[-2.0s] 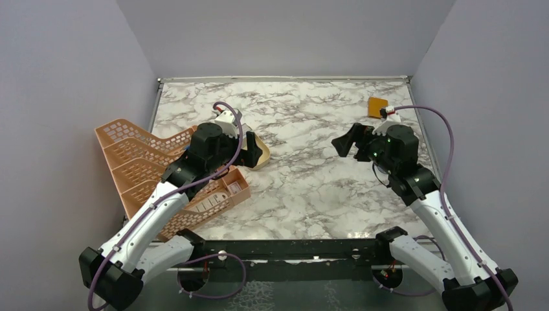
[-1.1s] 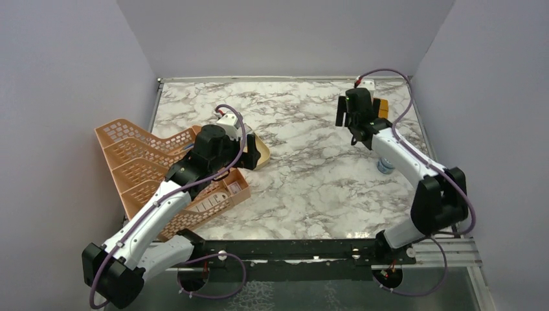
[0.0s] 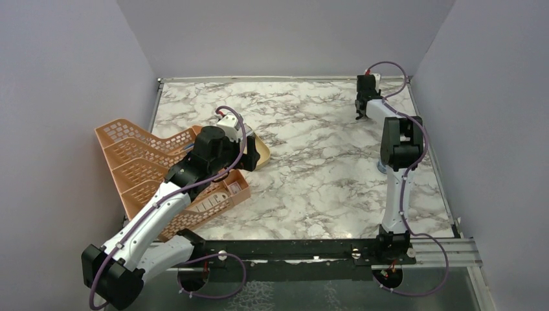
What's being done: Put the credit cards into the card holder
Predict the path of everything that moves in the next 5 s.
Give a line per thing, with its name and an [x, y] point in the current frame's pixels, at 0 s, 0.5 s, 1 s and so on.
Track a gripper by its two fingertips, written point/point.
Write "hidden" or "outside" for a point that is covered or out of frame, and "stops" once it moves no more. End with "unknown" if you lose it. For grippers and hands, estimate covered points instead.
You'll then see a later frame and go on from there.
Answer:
orange card holder: hidden [360, 122] [349, 135] [330, 157] [311, 179] [314, 183] stops
robot's right gripper: [364, 111]/[372, 112] [355, 119]/[361, 121] [335, 139]/[340, 140] [312, 161]/[317, 161] [306, 185]/[311, 186] [314, 180]/[321, 179] stops

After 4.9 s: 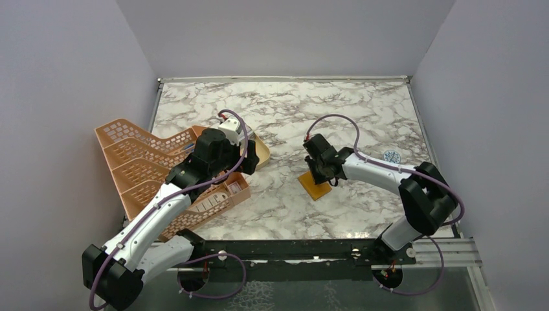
orange card holder: [315, 184] [315, 184] [315, 184] [312, 186] [304, 181] [295, 178] [293, 179] [292, 183] [301, 191] [298, 198] [295, 201]
robot's left gripper: [235, 151]/[258, 159] [235, 151]/[258, 159] [235, 151]/[258, 159] [235, 152]/[259, 159] [254, 161]/[272, 166] [273, 170]/[287, 170] [285, 171]/[285, 171] [284, 175]/[284, 175] [273, 178]/[286, 178] stops
robot's right gripper: [315, 180]/[319, 178] [314, 181]/[319, 179] [316, 180]/[318, 180] [314, 182]/[316, 181] [308, 178]/[309, 178] [299, 174]/[300, 174] [299, 175]/[300, 175] [313, 176]/[314, 176] [310, 190]/[311, 190] [300, 185]/[301, 185] [316, 185]/[317, 185]

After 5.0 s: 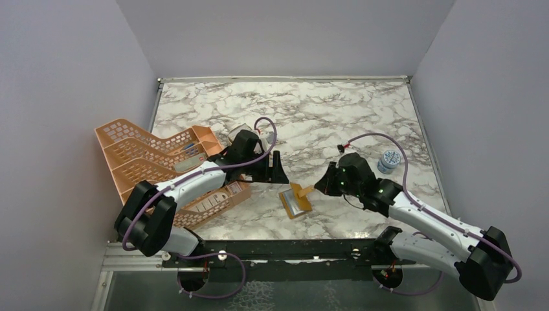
orange card holder: [295, 201] [297, 199] [298, 198] [298, 198] [298, 198] [298, 198] hidden hidden hidden [303, 191] hidden
robot's left gripper: [276, 181]/[288, 181] [278, 186]/[290, 187] [283, 191]/[294, 191] [278, 182]/[290, 182] [252, 151]/[267, 149] [245, 151]/[261, 150] [245, 155]/[261, 154] [247, 163]/[262, 161] stops
robot's right gripper: [316, 185]/[317, 185] [332, 192]/[333, 192] [327, 191]/[333, 191] [299, 200]/[316, 197] [286, 204]/[307, 198] [296, 203]/[309, 199] [304, 197]/[305, 197] [299, 196]/[306, 193] [294, 200]/[306, 192] [294, 200]/[306, 190] [296, 191]/[299, 189]

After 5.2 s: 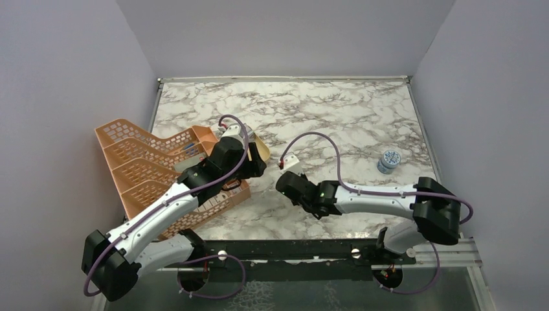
orange card holder: hidden [297, 196] [295, 197] [295, 198] [292, 200] [294, 203] [312, 206] [310, 200] [313, 201] [298, 198] [305, 179]
robot's left gripper: [250, 166]/[265, 165] [270, 180]/[282, 179] [280, 183]/[287, 182] [282, 184]/[285, 184] [284, 184]/[284, 184] [283, 188]/[283, 188] [280, 189]/[284, 189] [276, 178]/[284, 177] [276, 184]/[285, 184] [281, 189]/[289, 189] [291, 187]/[299, 185]
robot's right gripper: [292, 190]/[295, 188] [288, 192]/[291, 191] [288, 195]/[291, 194] [288, 195]/[291, 194] [287, 195]/[291, 194] [293, 197]/[295, 196] [308, 201]/[311, 201] [287, 196]/[289, 195] [311, 195]/[313, 195] [301, 187]/[302, 187] [306, 170]/[308, 169]

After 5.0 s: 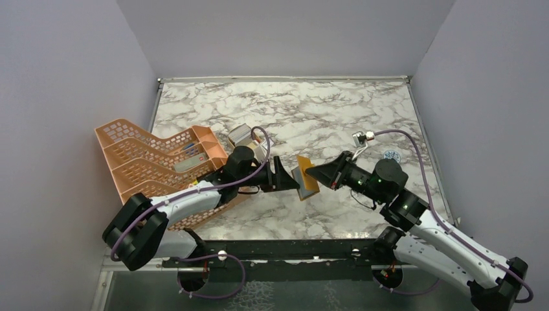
orange card holder: [305, 179] [305, 179] [300, 184] [298, 193] [291, 190] [289, 190] [291, 193] stops
robot's left gripper: [291, 187]/[299, 186] [296, 179]/[298, 179] [294, 182]/[294, 182] [291, 191]/[291, 191] [286, 187]/[286, 187] [283, 186]/[283, 186] [283, 188]/[283, 188] [285, 191]/[285, 191] stops
robot's right gripper: [306, 170]/[308, 169] [306, 169]/[306, 169] [309, 179]/[311, 180] [314, 192]/[324, 193] [311, 183]/[321, 183] [285, 192]/[291, 191] [284, 195]/[290, 195] [285, 201]/[294, 200] [283, 201]/[294, 201] [286, 200]/[293, 200] [291, 200]/[297, 200]

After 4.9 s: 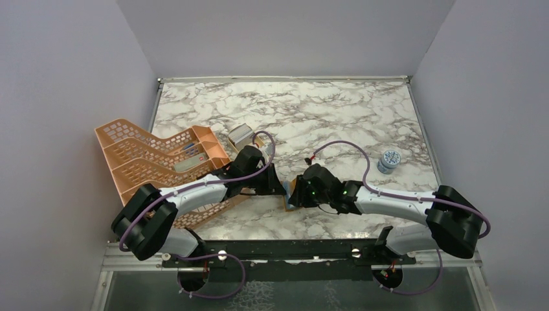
robot's right gripper: [290, 200]/[297, 200] [292, 200]/[298, 200] [294, 200]/[300, 200] [315, 201]/[322, 201] [308, 190]/[315, 190] [294, 192]/[303, 192] [298, 191]/[307, 191] [300, 194]/[309, 194] [307, 195]/[317, 195] stops

